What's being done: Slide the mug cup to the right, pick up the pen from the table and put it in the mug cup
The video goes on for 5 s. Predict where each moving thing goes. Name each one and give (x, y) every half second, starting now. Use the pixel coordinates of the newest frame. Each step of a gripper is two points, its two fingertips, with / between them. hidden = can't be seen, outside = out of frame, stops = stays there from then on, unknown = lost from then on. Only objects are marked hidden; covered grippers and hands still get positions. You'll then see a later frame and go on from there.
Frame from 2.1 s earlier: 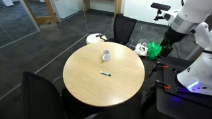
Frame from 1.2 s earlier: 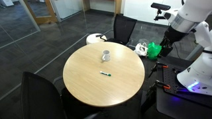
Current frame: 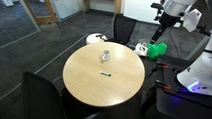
gripper: (157, 36)/(152, 44) (151, 29)/(144, 34) (144, 30)/(135, 32) (140, 32)/(131, 33) (139, 32)/(130, 33) (133, 34)/(124, 34) (123, 39)/(115, 39) (120, 44)/(111, 44) (119, 49)/(111, 49) (118, 48)/(110, 49) (116, 51)/(108, 51)

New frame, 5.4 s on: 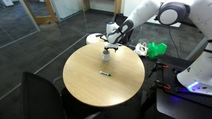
white mug: (106, 56) (106, 56) (106, 56) (106, 56) (106, 56) (107, 55) (109, 55) (112, 55) (115, 56) (120, 56) (123, 57)
gripper: (115, 52)/(108, 52) (114, 53)/(107, 53) (112, 54)/(109, 54) (110, 55)/(110, 55) (110, 55)/(110, 55) (111, 54)/(110, 54) (113, 54)/(112, 54) (116, 54)/(116, 54) (120, 55)/(119, 55) (125, 56)/(124, 56) (128, 57)/(127, 57)

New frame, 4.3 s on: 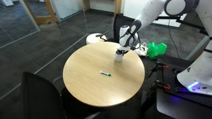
white mug: (119, 56) (122, 57) stops
gripper: (123, 55)/(122, 55) (127, 57)/(126, 56) (130, 57)/(126, 56) (131, 55)/(125, 54) (132, 53)/(124, 51) (130, 48)/(122, 48) (126, 46)/(118, 48) (120, 47)/(113, 51) (114, 51)/(108, 57) (109, 57)/(104, 63) (109, 58)/(104, 64)

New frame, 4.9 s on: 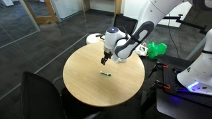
marker pen with green cap: (106, 74) (106, 74) (106, 74) (106, 74) (106, 74) (106, 74) (106, 74) (106, 74) (105, 73) (105, 71) (106, 68)
gripper: (109, 58)/(104, 64) (110, 60)/(105, 67) (109, 65)/(105, 72) (108, 66)/(105, 73) (107, 68)/(104, 74) (106, 69)/(103, 75) (105, 71)/(103, 75) (104, 72)/(103, 74) (104, 72)/(104, 74) (104, 70)/(103, 71) (105, 66)/(104, 68)

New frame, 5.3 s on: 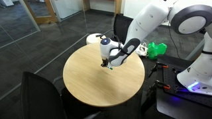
marker pen with green cap: (107, 66) (110, 61) (112, 57) (114, 55) (115, 53) hidden hidden hidden hidden hidden hidden
gripper: (107, 65)/(106, 66) (110, 59)/(109, 60) (113, 55)/(111, 56) (114, 54)/(112, 55) (117, 51)/(115, 52) (120, 48)/(118, 48) (123, 46)/(121, 46) (125, 46)/(123, 46) (122, 46)/(121, 46) (122, 47)/(121, 47) (124, 48)/(122, 49)

